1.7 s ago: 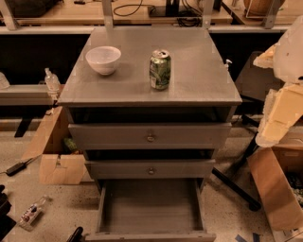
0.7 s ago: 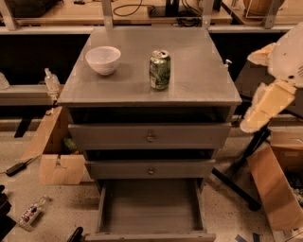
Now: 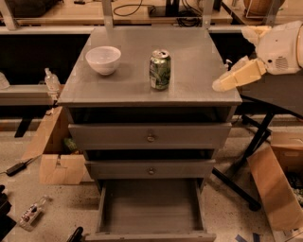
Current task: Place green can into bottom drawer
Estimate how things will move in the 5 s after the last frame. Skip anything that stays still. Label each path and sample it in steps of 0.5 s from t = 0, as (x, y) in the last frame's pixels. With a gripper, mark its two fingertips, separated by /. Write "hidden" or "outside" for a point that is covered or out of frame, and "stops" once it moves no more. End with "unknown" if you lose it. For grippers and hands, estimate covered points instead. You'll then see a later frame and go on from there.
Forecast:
green can: (160, 70) (160, 70) (160, 70) (160, 70) (160, 70) (160, 70) (159, 70) (160, 72) (165, 80) (165, 105) (190, 132)
robot gripper: (215, 86)/(243, 31) (205, 86)/(232, 33) (188, 81)/(214, 35) (171, 76)/(195, 39) (158, 75)/(183, 45) (147, 71)/(168, 50) (145, 67)/(159, 52) (147, 69)/(159, 55) (150, 78)/(163, 60) (148, 105)/(163, 84) (175, 133)/(188, 112)

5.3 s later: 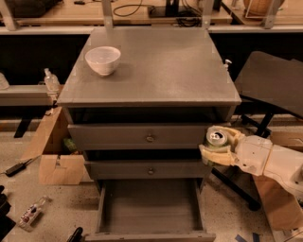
green can: (215, 147) (226, 153) (221, 161) (207, 169) (189, 180) (177, 187) (172, 191) (162, 194) (151, 197) (143, 200) (141, 201)
robot gripper: (201, 148)/(213, 128) (214, 155)/(223, 137) (210, 162)/(218, 145) (197, 170)/(205, 154) (179, 181)/(187, 166) (169, 189)/(174, 174) (164, 193)/(169, 179) (154, 198)/(159, 183) (144, 202)/(148, 188) (137, 206)/(140, 191) (134, 208)/(137, 193)

